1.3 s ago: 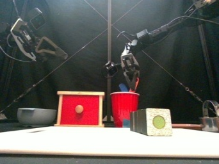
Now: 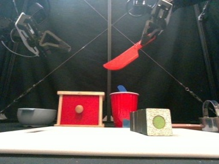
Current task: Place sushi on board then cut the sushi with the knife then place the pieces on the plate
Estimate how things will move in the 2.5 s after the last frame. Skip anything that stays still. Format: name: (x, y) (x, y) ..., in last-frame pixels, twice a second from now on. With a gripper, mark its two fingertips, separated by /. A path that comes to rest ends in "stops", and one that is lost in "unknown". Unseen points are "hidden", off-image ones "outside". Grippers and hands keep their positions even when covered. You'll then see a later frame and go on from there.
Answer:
red plastic knife: (127, 57) (125, 62) (124, 64) (123, 66) (123, 69) (124, 70)
left gripper: (70, 48)/(69, 51) (71, 45)/(69, 48) (79, 43)/(80, 54) (89, 50)/(92, 66) (99, 68)/(98, 81) (103, 74)/(102, 84)
right gripper: (143, 45)/(142, 43) (148, 53)/(146, 51) (149, 56)/(147, 53) (149, 58)/(147, 56) (148, 61)/(147, 59) (150, 62)/(148, 60)

